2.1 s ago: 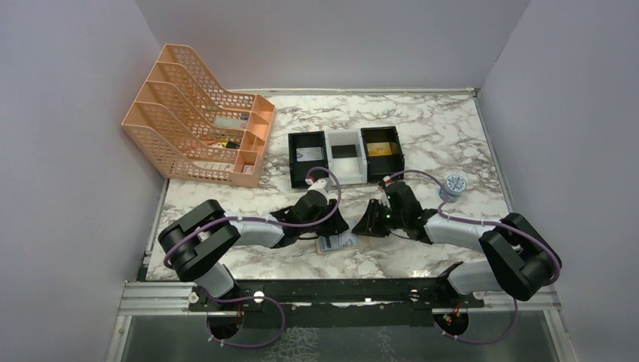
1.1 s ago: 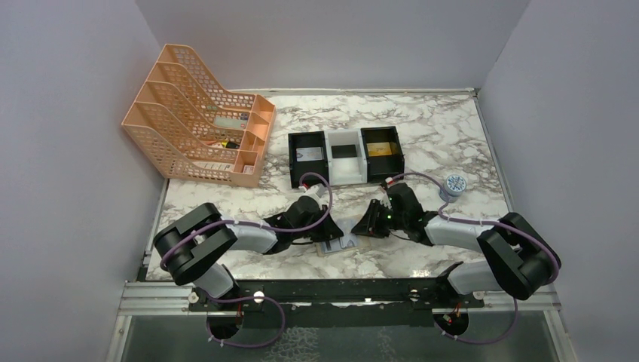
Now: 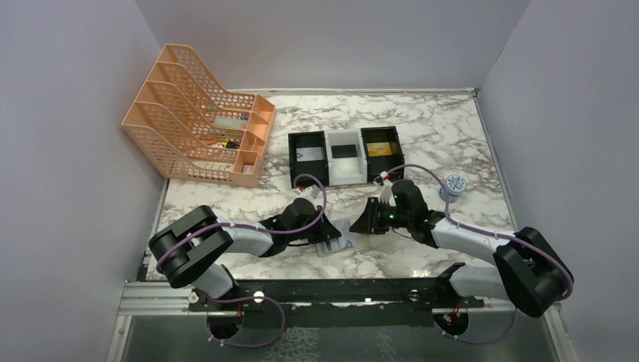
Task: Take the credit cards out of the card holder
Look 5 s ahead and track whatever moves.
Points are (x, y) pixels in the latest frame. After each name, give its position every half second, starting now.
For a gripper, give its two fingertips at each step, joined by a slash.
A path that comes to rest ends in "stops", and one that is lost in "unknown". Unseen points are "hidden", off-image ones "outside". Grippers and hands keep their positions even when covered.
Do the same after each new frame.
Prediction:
silver credit card: (336, 242) (336, 242) (336, 242) (335, 241) (330, 226) (323, 214) (323, 212) (326, 211) (333, 215) stops
robot's left gripper: (340, 234)/(340, 234) (340, 234)/(340, 234) (338, 234)/(338, 234) (337, 234)/(337, 234) (327, 226)/(327, 226) (309, 205)/(309, 205) (313, 207)/(313, 207) (321, 213)/(321, 213) (326, 214)/(326, 214) stops
robot's right gripper: (350, 229)/(353, 229) (351, 231)/(355, 232) (348, 228)/(351, 228) (346, 228)/(350, 229) (343, 220)/(354, 220) (355, 206)/(369, 201) (353, 212)/(359, 207) (351, 215)/(352, 211) (343, 215)/(343, 212) stops

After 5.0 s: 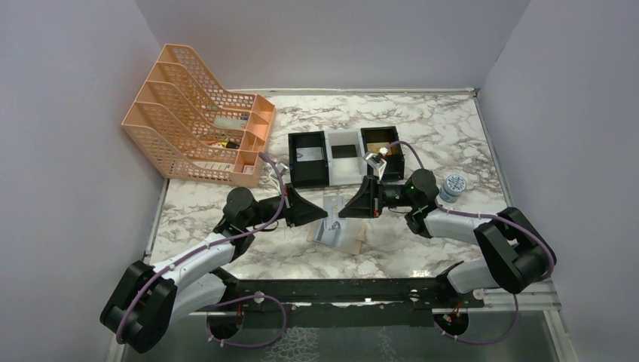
silver credit card: (333, 212) (334, 210) (335, 199) (336, 188) (326, 170) (315, 151) (306, 153) hidden hidden hidden hidden
robot's left gripper: (327, 211)/(327, 211) (327, 212)/(327, 212) (327, 212)/(327, 212) (308, 203)/(323, 207) (267, 193)/(294, 189) (249, 186)/(279, 184) (235, 185)/(266, 181) stops
robot's right gripper: (339, 213)/(338, 213) (338, 213)/(337, 212) (336, 213)/(336, 213) (338, 191)/(338, 190) (342, 160)/(343, 159) (320, 155)/(320, 153) (307, 149)/(308, 148) (309, 151)/(310, 149) (309, 149)/(310, 147) (309, 155)/(310, 149) (309, 158)/(311, 148)

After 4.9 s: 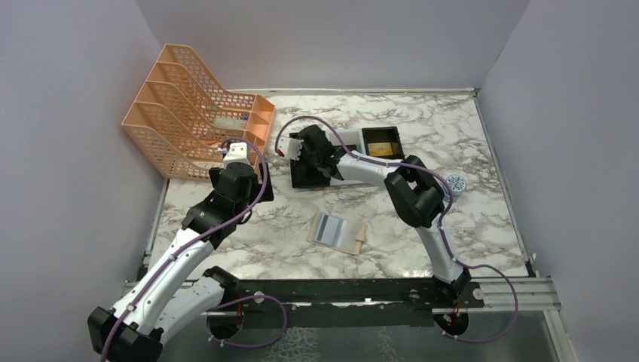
robot's left gripper: (235, 185)/(266, 183) (234, 185)/(266, 183) (234, 185)/(266, 182) (233, 185)/(265, 182) (234, 185)/(265, 182) (234, 186)/(266, 182) (236, 186)/(267, 184) (262, 194)/(290, 194) (307, 220)/(328, 225) (317, 222)/(327, 224) (323, 229)/(328, 230)
robot's right gripper: (309, 157)/(311, 149) (306, 161)/(309, 152) (300, 158)/(302, 157) (303, 161)/(304, 161) (302, 160)/(304, 159) (301, 160)/(304, 159) (308, 162)/(318, 157) (336, 212)/(346, 209) (334, 233)/(340, 233) (332, 234)/(336, 234) (334, 229)/(337, 230)

